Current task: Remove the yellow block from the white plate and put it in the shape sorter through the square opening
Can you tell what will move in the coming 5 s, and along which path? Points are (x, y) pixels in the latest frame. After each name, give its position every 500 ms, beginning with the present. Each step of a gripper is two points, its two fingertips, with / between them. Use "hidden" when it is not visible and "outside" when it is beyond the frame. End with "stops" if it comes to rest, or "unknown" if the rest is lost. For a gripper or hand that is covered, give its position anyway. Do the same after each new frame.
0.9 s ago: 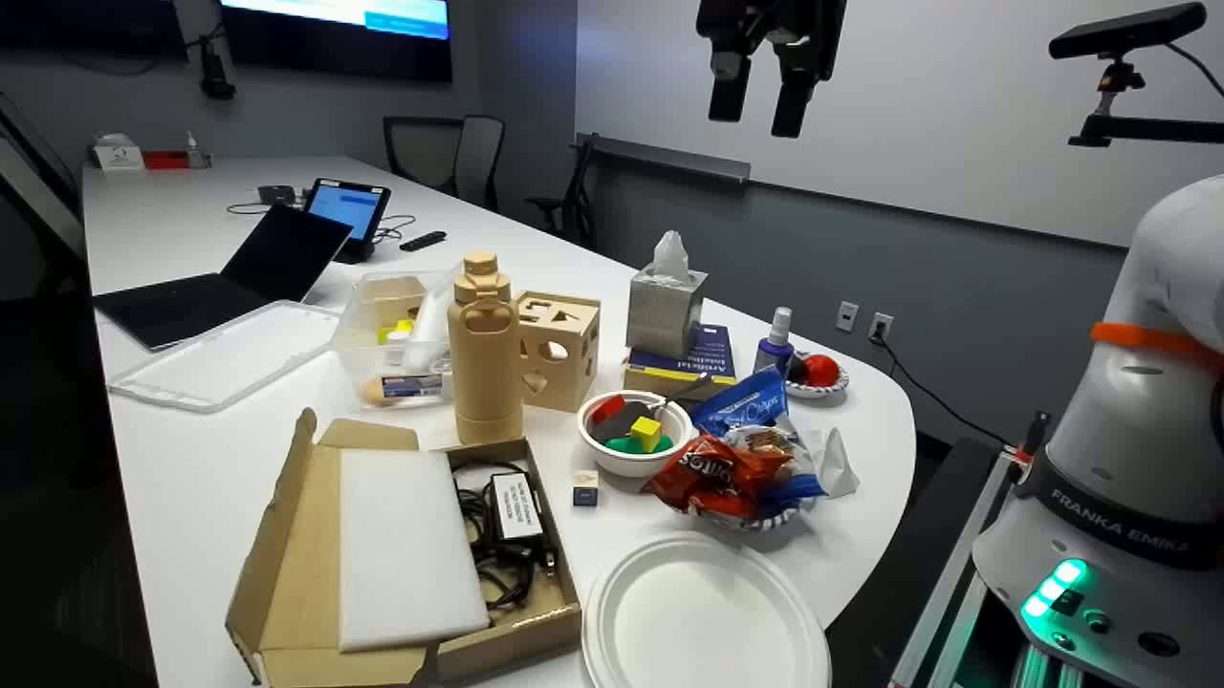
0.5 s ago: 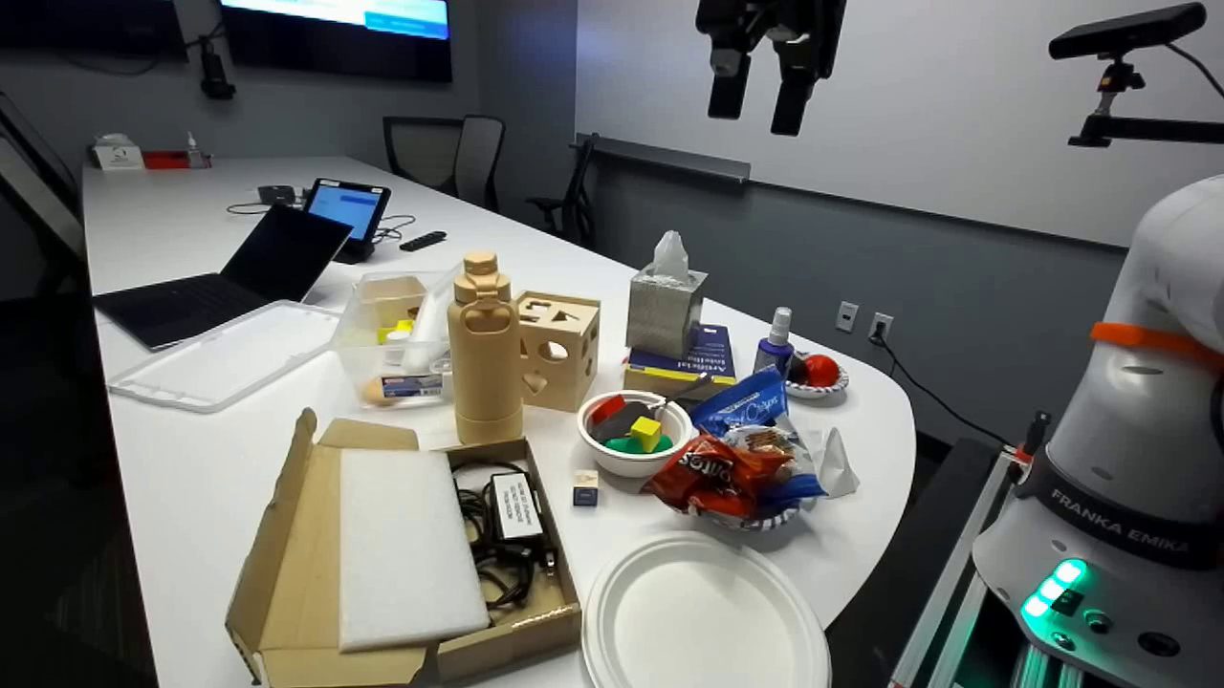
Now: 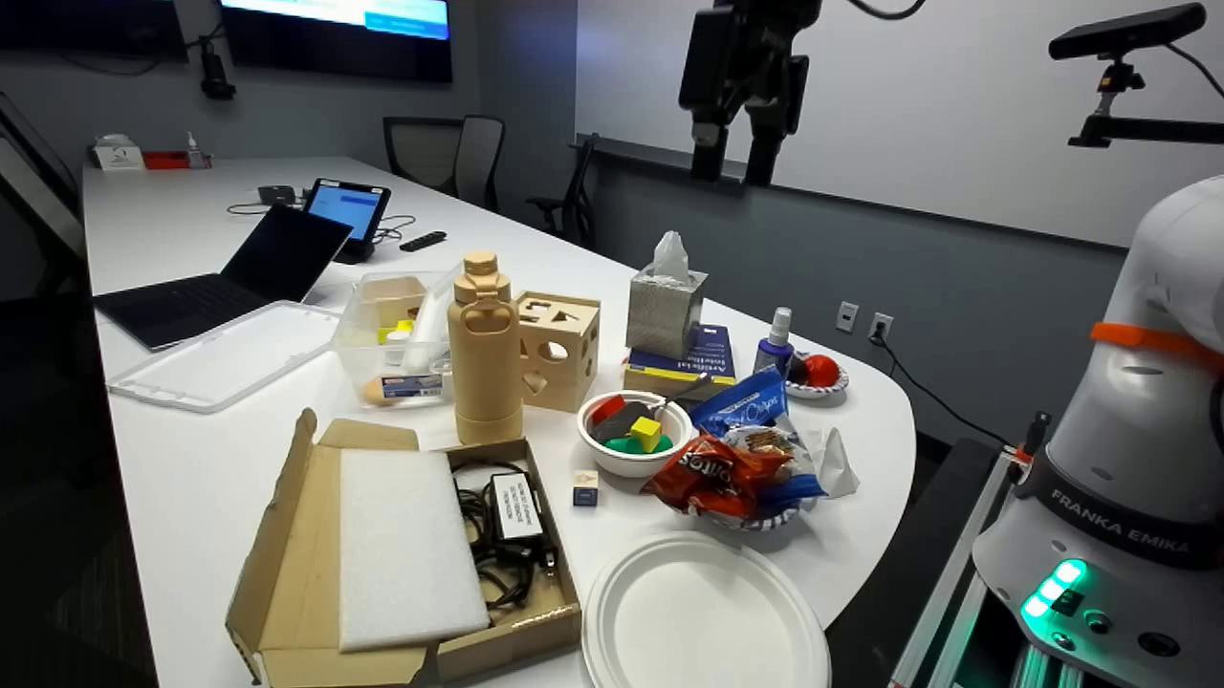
yellow block: (646, 434) (646, 434) (646, 434) (646, 434) (646, 434) (646, 434) (646, 434) (646, 434) (646, 433) (643, 422) (624, 392)
gripper: (753, 188)/(707, 187) (715, 293)/(678, 309) (689, 347)/(655, 368) (690, 391)/(659, 416) (681, 409)/(651, 436) (665, 410)/(634, 435) (664, 409)/(632, 434) (664, 411)/(632, 436) (660, 427)/(641, 443) (654, 428)/(642, 438) (644, 386)/(631, 395)

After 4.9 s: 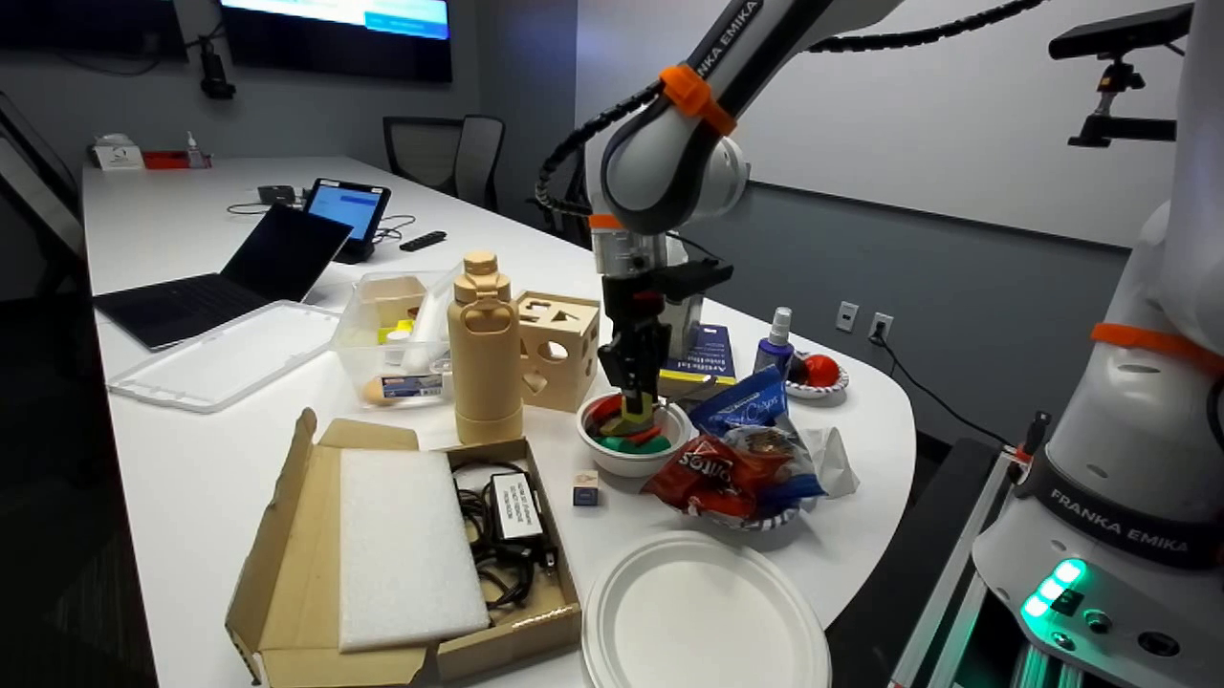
yellow block: (637, 407) (588, 353) (561, 312) (544, 282) (532, 300) (523, 300) (520, 301) (524, 304) (526, 308) (526, 312) hidden
gripper: (650, 402)/(637, 412) (608, 346)/(591, 353) (555, 300)/(534, 303) (558, 284)/(536, 285) (545, 301)/(522, 302) (535, 301)/(513, 299) (532, 306)/(510, 303) (536, 312)/(515, 309) (538, 319)/(517, 316) (542, 317)/(506, 311) (540, 296)/(483, 284)

